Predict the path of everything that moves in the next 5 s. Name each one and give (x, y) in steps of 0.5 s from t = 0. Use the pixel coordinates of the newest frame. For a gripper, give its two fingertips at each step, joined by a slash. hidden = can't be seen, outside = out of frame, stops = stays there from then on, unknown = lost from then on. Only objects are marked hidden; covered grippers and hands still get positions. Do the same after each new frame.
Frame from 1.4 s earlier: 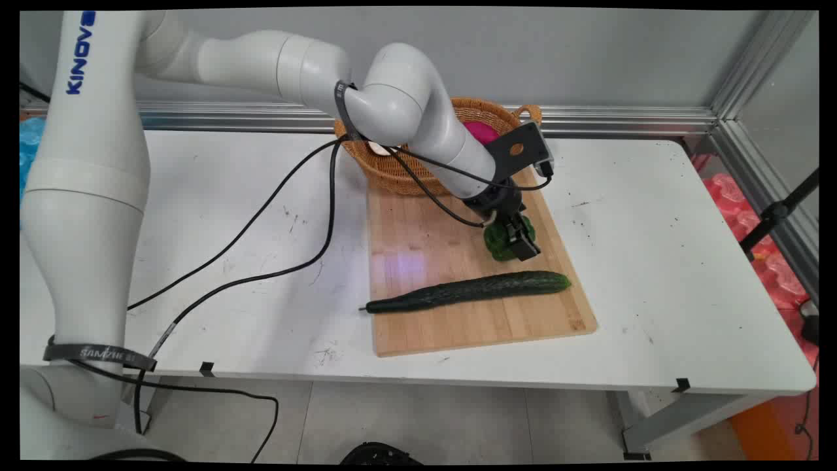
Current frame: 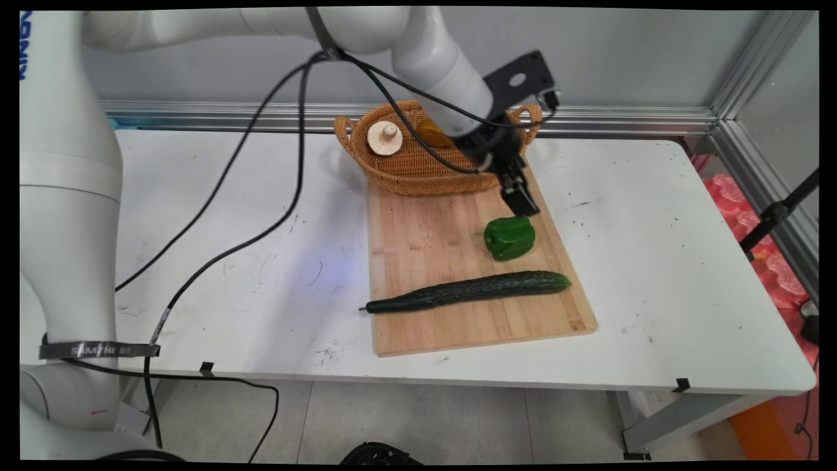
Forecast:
yellow potato: (437, 132) (437, 132) (437, 132) (437, 132) (437, 132) (437, 132) (437, 130) (438, 124) (450, 111) (471, 120) (471, 153)
black robot gripper: (527, 216)/(517, 187) (491, 170)/(485, 144) (466, 141)/(463, 116) (456, 137)/(456, 113) (447, 134)/(449, 110) (436, 136)/(443, 112) (434, 140)/(440, 117) (433, 133)/(437, 115) (446, 122)/(447, 104) (472, 134)/(468, 113) (474, 167)/(469, 144)

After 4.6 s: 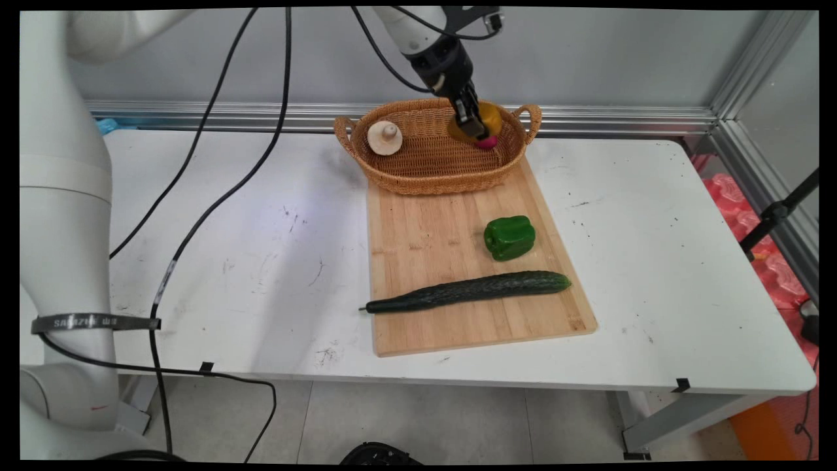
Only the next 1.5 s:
yellow potato: (475, 123) (468, 162) (436, 208) (425, 238)
black robot gripper: (477, 137)/(472, 115) (471, 175)/(466, 153) (435, 225)/(435, 200) (421, 255)/(422, 229)

